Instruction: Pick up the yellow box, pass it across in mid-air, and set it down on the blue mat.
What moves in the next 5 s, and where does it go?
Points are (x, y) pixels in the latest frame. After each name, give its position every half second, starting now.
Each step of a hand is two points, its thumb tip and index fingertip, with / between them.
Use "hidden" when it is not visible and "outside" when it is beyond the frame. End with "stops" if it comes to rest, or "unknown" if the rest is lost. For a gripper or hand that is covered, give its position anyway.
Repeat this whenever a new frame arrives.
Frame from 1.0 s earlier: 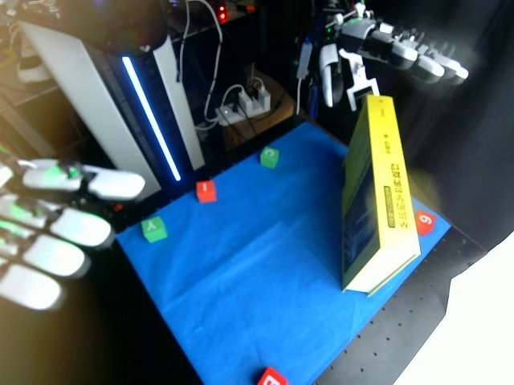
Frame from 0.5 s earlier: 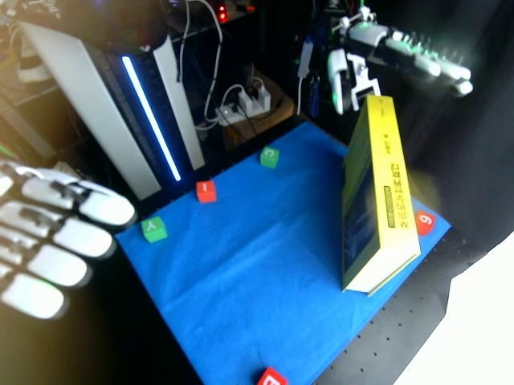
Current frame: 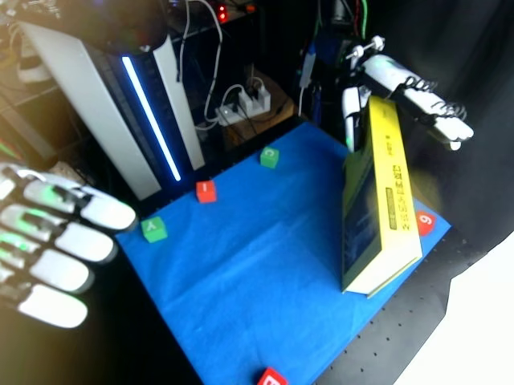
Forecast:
yellow book-like box: (377, 199) (343, 193) (308, 188) (250, 193) (245, 197) (258, 198) (243, 210) (228, 221) (208, 238) (183, 264) (187, 269)
left robot hand: (109, 251)/(134, 220) (119, 228)/(135, 193) (128, 205)/(136, 166) (145, 193)/(146, 150) (195, 211)/(263, 180) (201, 205)/(252, 201) (179, 207)/(222, 212) (156, 209)/(192, 224) (135, 217)/(160, 248) (115, 235)/(126, 293) (117, 245)/(154, 311)
right robot hand: (352, 150)/(464, 136) (335, 132)/(419, 130) (318, 114)/(373, 125) (282, 108)/(313, 135) (273, 111)/(295, 145) (274, 112)/(292, 146) (295, 112)/(343, 118) (315, 112)/(395, 90) (332, 110)/(429, 71) (342, 105)/(438, 64) (342, 105)/(437, 63)

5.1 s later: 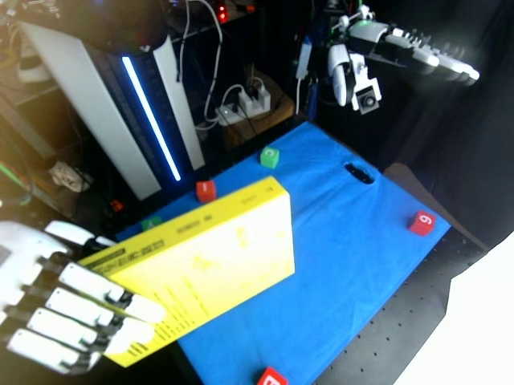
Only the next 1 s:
yellow book-like box: (189, 269) (193, 276) (197, 283)
left robot hand: (118, 246)/(163, 314) (128, 245)/(159, 305) (137, 245)/(156, 296)

